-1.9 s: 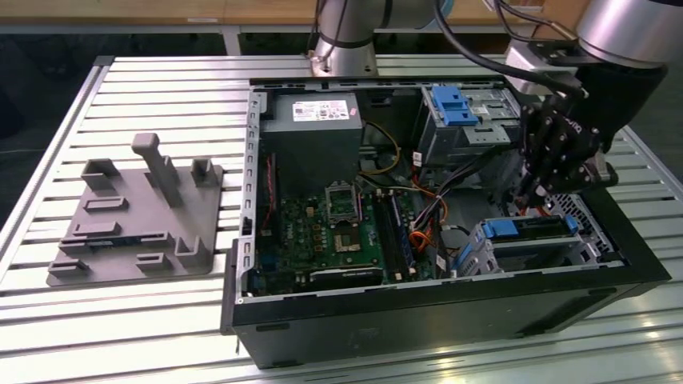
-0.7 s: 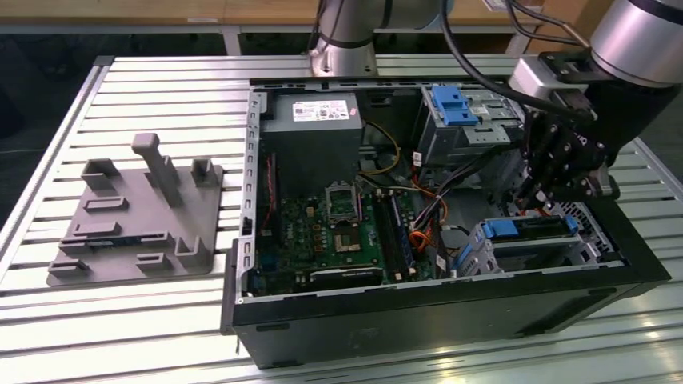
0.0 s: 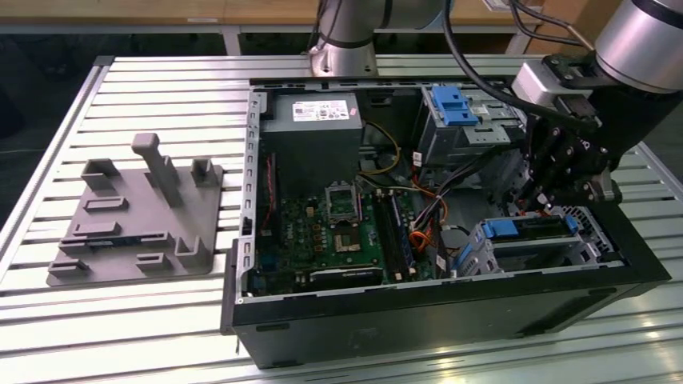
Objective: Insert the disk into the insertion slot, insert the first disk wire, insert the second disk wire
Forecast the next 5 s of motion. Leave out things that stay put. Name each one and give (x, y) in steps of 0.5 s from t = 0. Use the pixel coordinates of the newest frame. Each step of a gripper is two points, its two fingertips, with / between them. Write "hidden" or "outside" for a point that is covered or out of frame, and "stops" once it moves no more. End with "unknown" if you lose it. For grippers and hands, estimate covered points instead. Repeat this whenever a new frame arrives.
gripper: (525, 202)/(528, 208) (525, 202)/(529, 209) (526, 204)/(529, 210) (527, 205)/(531, 212) (528, 206)/(532, 213) (529, 207)/(533, 214) (529, 208)/(533, 215) stops

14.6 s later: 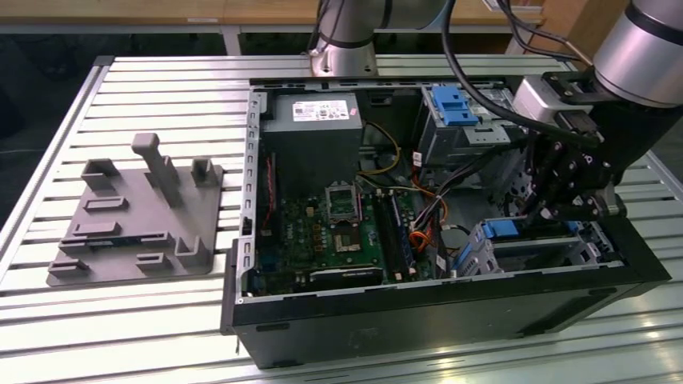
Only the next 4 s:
gripper: (529, 217)/(533, 224) (528, 218)/(531, 225) (526, 216)/(533, 228) (531, 205)/(541, 222) (541, 192)/(551, 209) (551, 179)/(563, 195) (554, 173)/(566, 190) (557, 176)/(564, 186) (560, 181)/(560, 181)

